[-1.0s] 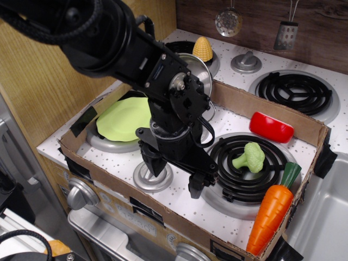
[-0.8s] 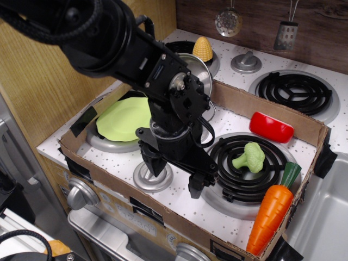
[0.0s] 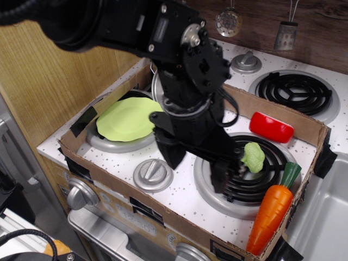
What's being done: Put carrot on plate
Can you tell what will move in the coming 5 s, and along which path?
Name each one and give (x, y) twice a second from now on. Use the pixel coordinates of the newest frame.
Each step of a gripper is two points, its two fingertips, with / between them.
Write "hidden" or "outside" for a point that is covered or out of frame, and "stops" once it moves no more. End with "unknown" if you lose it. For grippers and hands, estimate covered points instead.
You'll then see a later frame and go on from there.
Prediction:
orange toy carrot: (273, 209) (273, 209) (273, 209) (273, 209) (273, 207) (271, 206) (252, 191) (199, 143) (148, 117) (136, 110) (150, 97)
black robot gripper: (173, 167)/(219, 191) (212, 185)/(257, 203) (233, 197)/(278, 213) (251, 193)/(292, 209) (265, 188)/(308, 203) (256, 207)/(296, 223) (237, 197)/(271, 210) (188, 146)/(215, 162) (138, 121)/(157, 139) (132, 111)/(139, 130) (147, 98)/(152, 116)

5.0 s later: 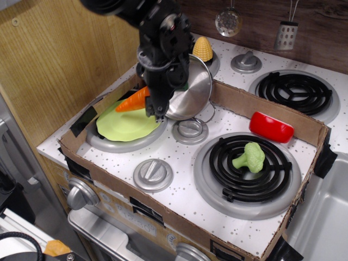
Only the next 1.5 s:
orange toy carrot: (150, 97) (146, 103) (142, 101) (142, 101)
black robot gripper: (147, 98)/(152, 116) (142, 97)/(146, 114) (126, 90)/(134, 115) (134, 71)/(147, 106)

